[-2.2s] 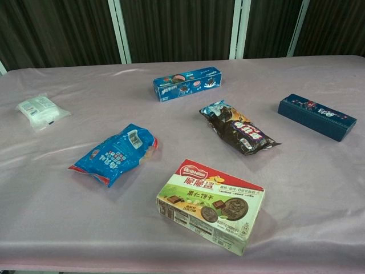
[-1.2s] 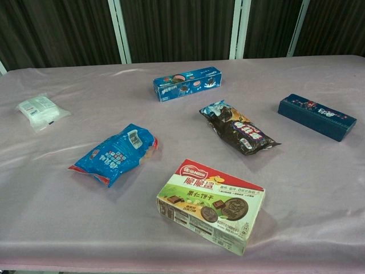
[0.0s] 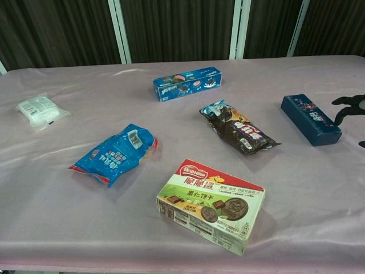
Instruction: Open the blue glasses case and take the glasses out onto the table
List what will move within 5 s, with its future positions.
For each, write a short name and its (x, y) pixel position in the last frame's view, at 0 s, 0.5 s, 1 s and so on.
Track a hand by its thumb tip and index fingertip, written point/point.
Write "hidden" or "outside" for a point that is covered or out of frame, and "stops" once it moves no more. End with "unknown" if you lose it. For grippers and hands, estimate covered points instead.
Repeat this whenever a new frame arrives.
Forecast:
dark blue glasses case: (311, 120) (297, 119) (298, 116) (298, 115) (298, 115) (297, 116) (298, 116) (302, 114) stops
five-fingered robot hand: (360, 144)/(336, 124) (321, 140)/(301, 123) (323, 126)/(304, 108) (328, 112)/(311, 94) (325, 109)/(309, 92) (324, 117)/(309, 100) (322, 115)/(311, 104) (323, 106)/(315, 102) (329, 94)/(322, 89) (337, 92)/(325, 73) (315, 114)/(296, 94)

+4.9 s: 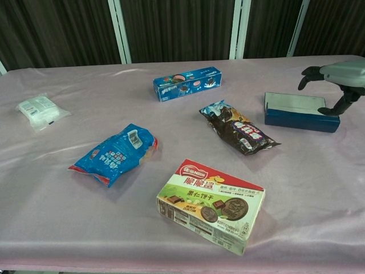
dark blue glasses case: (300, 112) (299, 113) (295, 115) (283, 124) (302, 145) (326, 156) (340, 151) (344, 146) stops
thin-framed eyeglasses: hidden hidden hidden hidden (315, 142) (335, 144) (338, 137) (336, 133) stops
black and blue snack bag: (238, 129) (238, 129) (238, 129) (240, 133) (247, 150) (250, 152) stops
five-fingered robot hand: (319, 110)/(300, 89) (301, 124)/(283, 106) (291, 133)/(273, 116) (312, 155)/(287, 134) (356, 185)/(319, 158) outside outside (361, 128)/(349, 113) (351, 119)/(337, 108) (345, 125)/(335, 117) (343, 127)/(336, 120)

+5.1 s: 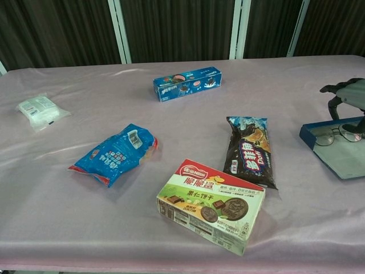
dark blue glasses case: (345, 147) (345, 147) (341, 140) (340, 133) (335, 132) (331, 131) (340, 130) (354, 122) (360, 115) (364, 118) (364, 122)
thin-framed eyeglasses: (338, 135) (337, 134) (333, 125) (331, 117) (326, 118) (323, 119) (336, 126) (355, 148) stops
five-fingered robot hand: (343, 127)/(336, 120) (340, 126)/(335, 120) (336, 116)/(332, 110) (334, 107)/(331, 100) (330, 106)/(326, 98) (328, 106)/(322, 96) (343, 105)/(337, 94) (361, 100)/(357, 89) (364, 91)/(364, 82) outside outside

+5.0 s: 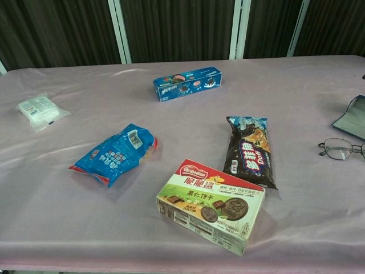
thin-framed eyeglasses: (354, 150) (354, 150) (354, 150) (354, 150) (354, 150) (354, 151) (353, 150) (341, 128) (305, 97) (261, 107) (257, 116)
five-fingered robot hand: outside (364, 120)/(363, 108) (364, 146)/(364, 132) (364, 159)/(361, 144) (364, 157)/(360, 147) (363, 153)/(359, 149) (360, 149)/(356, 146) (346, 125)/(343, 122) (310, 97)/(306, 93) (264, 106)/(262, 99) (259, 108)/(254, 87)

